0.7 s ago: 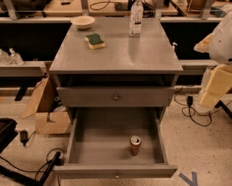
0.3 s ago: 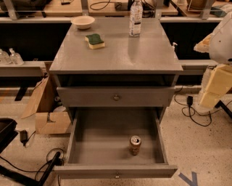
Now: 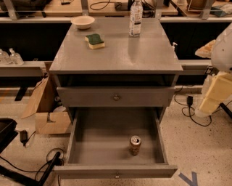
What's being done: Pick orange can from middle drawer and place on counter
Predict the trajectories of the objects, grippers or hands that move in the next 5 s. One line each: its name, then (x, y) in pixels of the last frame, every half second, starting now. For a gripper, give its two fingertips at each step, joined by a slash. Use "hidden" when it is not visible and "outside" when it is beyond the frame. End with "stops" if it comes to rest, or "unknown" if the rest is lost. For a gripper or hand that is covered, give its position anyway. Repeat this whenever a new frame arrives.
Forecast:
robot gripper with yellow fingers: (196, 53)/(198, 114) (189, 89)/(189, 144) (184, 109)/(178, 156) (181, 115)/(174, 160) (174, 116)/(165, 159) (161, 117)/(154, 157) (147, 119)/(144, 157) (138, 122)/(137, 158) (136, 124)/(135, 158) (134, 127)/(133, 157) (130, 134)/(130, 150)

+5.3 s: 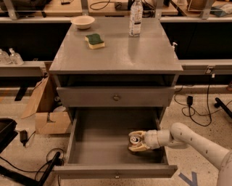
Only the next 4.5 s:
orange can: (134, 145) (139, 136) (150, 120) (159, 86) (152, 54) (141, 36) (130, 35) (129, 42) (127, 44) (127, 44)
robot gripper with yellow fingers: (129, 135)/(129, 148) (134, 126)/(133, 138) (145, 108)/(144, 119) (155, 72)/(151, 83) (149, 39)/(143, 49) (137, 21)/(131, 29) (126, 21)/(120, 29) (124, 29)/(119, 36) (123, 31)/(117, 39) (122, 31)/(117, 39)

